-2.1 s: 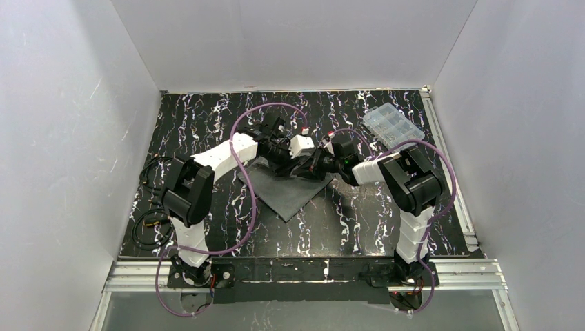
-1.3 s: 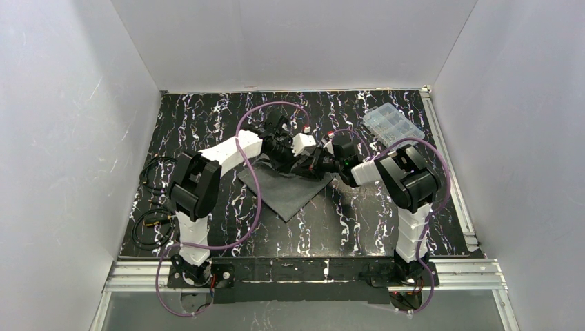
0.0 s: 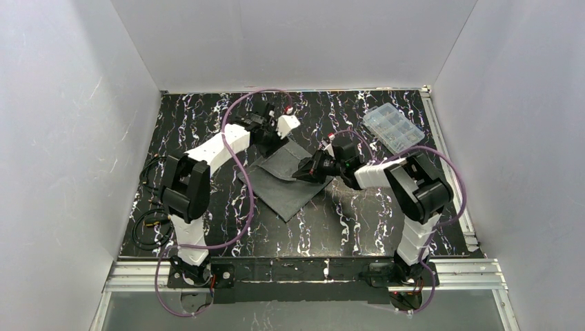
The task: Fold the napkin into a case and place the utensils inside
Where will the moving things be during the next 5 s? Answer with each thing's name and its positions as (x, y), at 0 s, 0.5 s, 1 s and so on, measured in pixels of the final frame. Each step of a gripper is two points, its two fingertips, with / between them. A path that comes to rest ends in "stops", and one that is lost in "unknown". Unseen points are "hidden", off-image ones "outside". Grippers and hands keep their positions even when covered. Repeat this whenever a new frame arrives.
robot's left gripper: (266, 144)/(272, 153) (257, 156)/(263, 165) (252, 173)/(257, 182) (248, 176)/(253, 185) (248, 176)/(252, 185) (252, 169)/(256, 178) (250, 175)/(254, 183) (246, 179)/(250, 186) (255, 168)/(259, 175) (250, 179)/(254, 186) (247, 172)/(252, 180)
robot's right gripper: (293, 176)/(293, 176) (288, 193)/(288, 193) (291, 202)/(291, 202) (284, 208)/(287, 211) (291, 208)/(300, 213) (308, 166)/(311, 168) (324, 184)/(325, 185) (323, 177)/(325, 178) (320, 175)/(321, 177) (322, 180)/(323, 181) (323, 173)/(327, 177)

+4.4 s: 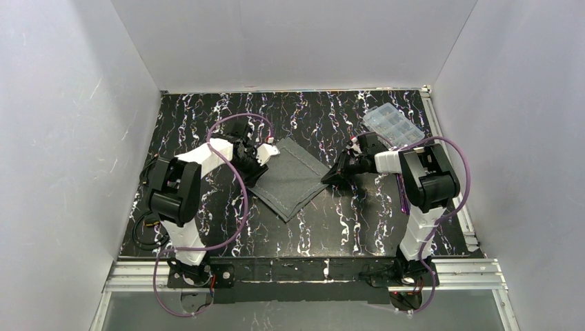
robot's left gripper: (250, 179)/(254, 186) (247, 176)/(252, 184) (241, 168)/(246, 176) (239, 176)/(244, 184) (233, 177)/(238, 184) (236, 169)/(241, 176) (244, 173)/(249, 179) (240, 176)/(244, 183) (238, 175)/(243, 183) (239, 159)/(247, 180) (251, 164)/(248, 190)
robot's right gripper: (322, 180)/(323, 181) (323, 175)/(327, 178) (310, 178)/(315, 180) (310, 185)/(314, 187) (311, 185)/(316, 188) (289, 194)/(294, 194) (284, 210)/(287, 211) (283, 211)/(286, 211) (295, 186)/(304, 187) (307, 182)/(311, 182) (309, 187)/(312, 187)

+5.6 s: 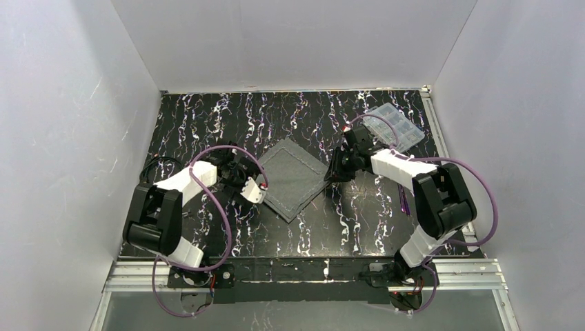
grey cloth napkin: (289, 179) (291, 178) (292, 176) (292, 176) (292, 176) (292, 176) (292, 176) (292, 176) (293, 175) (293, 175) (285, 194)
robot's left gripper: (254, 170)/(243, 191) (254, 181)/(250, 189) (259, 180)/(248, 202) (256, 177)/(245, 200) (240, 159)/(237, 185) (251, 170)/(242, 194) (263, 179)/(251, 201) (259, 185)/(252, 196) (259, 180)/(254, 187) (257, 185)/(256, 186) (253, 192)/(252, 193)
robot's right gripper: (325, 180)/(329, 181) (328, 177)/(331, 179) (328, 165)/(334, 166) (305, 197)/(320, 188) (295, 220)/(309, 198) (298, 222)/(308, 204) (299, 219)/(306, 206) (299, 216)/(304, 207) (298, 216)/(306, 206) (302, 209)/(302, 209) (303, 213)/(303, 212)

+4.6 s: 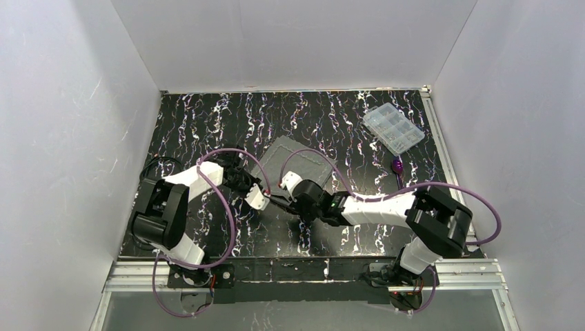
grey cloth napkin: (293, 175) (282, 201) (272, 224) (265, 232) (270, 236) (276, 223) (277, 208) (276, 194) (284, 162) (277, 199) (278, 208)
robot's left gripper: (257, 187)/(256, 189) (248, 198)/(247, 199) (235, 209)/(235, 211) (234, 215)/(234, 217) (235, 216)/(235, 218) (254, 195)/(254, 197) (263, 166)/(263, 167) (261, 163)/(261, 164) (257, 132)/(257, 134) (244, 213)/(244, 215) (243, 228)/(243, 230)
robot's right gripper: (303, 209)/(303, 209) (303, 215)/(303, 215) (300, 229)/(300, 229) (300, 232)/(300, 232) (303, 229)/(303, 229) (314, 185)/(314, 185) (313, 181)/(314, 181) (309, 173)/(310, 173) (306, 141)/(306, 141) (307, 220)/(307, 220) (304, 242)/(304, 242)

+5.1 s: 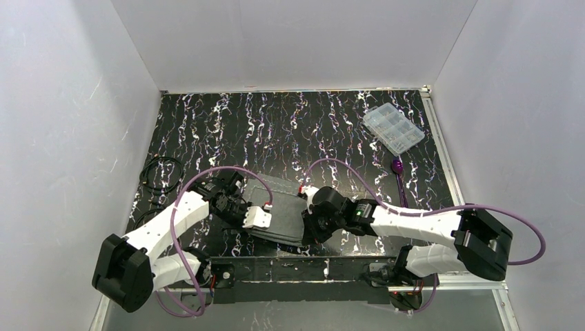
grey cloth napkin: (278, 210) (276, 207) (277, 215) (279, 209) (281, 203) (272, 207) (280, 230) (284, 204) (283, 196) (282, 190) (282, 190)
robot's left gripper: (243, 228)/(243, 230) (244, 220)/(243, 221) (241, 216)/(241, 218) (251, 206)/(250, 207) (259, 170)/(259, 171) (244, 194)/(244, 196) (250, 195)/(250, 196) (269, 164)/(269, 165) (260, 139)/(267, 160) (257, 142)/(259, 153) (259, 156)/(260, 160)
robot's right gripper: (304, 242)/(304, 242) (301, 231)/(301, 231) (309, 224)/(310, 224) (308, 202)/(308, 202) (310, 182)/(310, 182) (299, 212)/(299, 212) (314, 182)/(314, 182) (320, 175)/(321, 175) (318, 162)/(330, 162) (312, 161)/(322, 160) (313, 166)/(322, 164)

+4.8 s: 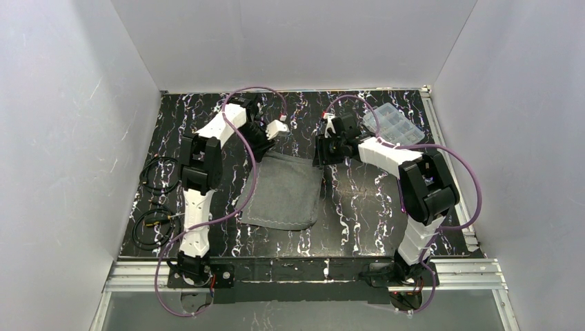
grey cloth napkin: (282, 190) (282, 190) (282, 189) (282, 185) (282, 184) (282, 184) (283, 184) (285, 184) (287, 182) (289, 180) (288, 185)
robot's left gripper: (259, 155)/(260, 161) (262, 156)/(262, 157) (264, 155)/(264, 156) (267, 146)/(268, 147) (271, 144)/(272, 145) (258, 135)/(271, 151) (228, 125)/(239, 145) (247, 191)/(237, 217) (252, 187)/(243, 202) (253, 189)/(252, 190) (248, 206)/(247, 208)
robot's right gripper: (313, 165)/(321, 164) (315, 168)/(322, 168) (317, 170)/(325, 170) (321, 171)/(321, 171) (322, 171)/(322, 171) (320, 168)/(333, 167) (297, 197)/(308, 187) (292, 230)/(298, 212) (300, 222)/(305, 211) (305, 213)/(305, 213) (305, 221)/(305, 221)

